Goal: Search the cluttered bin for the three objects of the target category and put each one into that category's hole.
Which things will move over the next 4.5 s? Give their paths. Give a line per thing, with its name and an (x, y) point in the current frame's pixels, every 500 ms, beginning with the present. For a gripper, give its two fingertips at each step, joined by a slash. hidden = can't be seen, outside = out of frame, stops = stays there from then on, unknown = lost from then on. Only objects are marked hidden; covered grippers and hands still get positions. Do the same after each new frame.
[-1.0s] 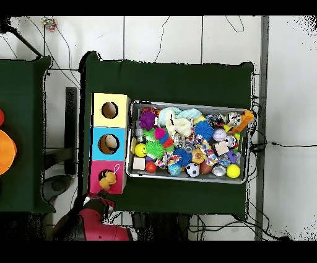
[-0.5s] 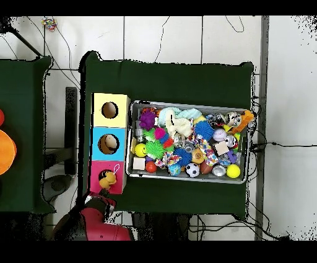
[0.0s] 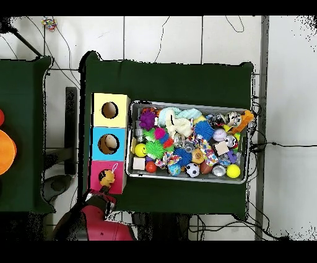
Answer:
gripper: (110, 187)/(110, 187) (108, 187)/(108, 187) (109, 186)/(109, 186) (109, 182)/(109, 182) (112, 176)/(112, 176) (112, 174)/(112, 174) (107, 179)/(107, 179) (103, 184)/(103, 184) (103, 181)/(103, 181) (111, 174)/(111, 174)

